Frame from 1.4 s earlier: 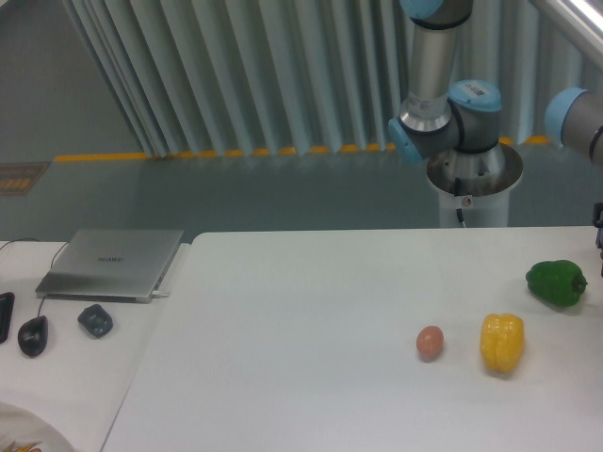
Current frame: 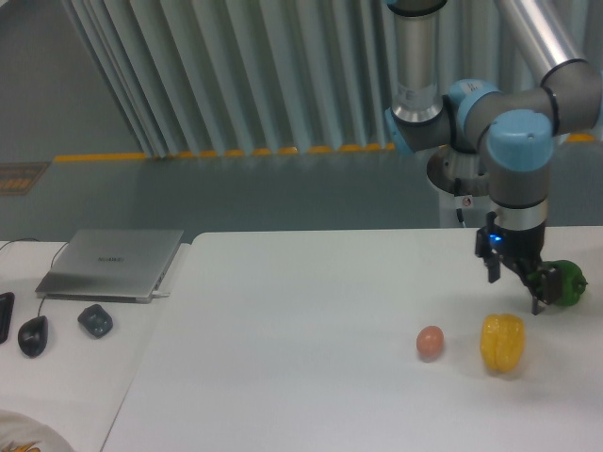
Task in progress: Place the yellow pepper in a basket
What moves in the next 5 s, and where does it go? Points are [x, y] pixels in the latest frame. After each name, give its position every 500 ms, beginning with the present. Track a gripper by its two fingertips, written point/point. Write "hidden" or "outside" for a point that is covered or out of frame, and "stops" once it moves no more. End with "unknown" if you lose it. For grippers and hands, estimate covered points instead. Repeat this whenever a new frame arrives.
yellow bell pepper: [502, 343] [502, 343] [502, 343] [502, 343] [502, 343] [502, 343] [504, 344] [526, 335] hidden hidden hidden
gripper: [538, 309]/[496, 282] [525, 313]/[475, 294] [516, 332]/[465, 317] [517, 335]/[466, 320] [518, 340]/[468, 325] [533, 346]/[482, 333] [528, 347]/[492, 337] [526, 342]/[505, 337] outside/[582, 305] outside outside

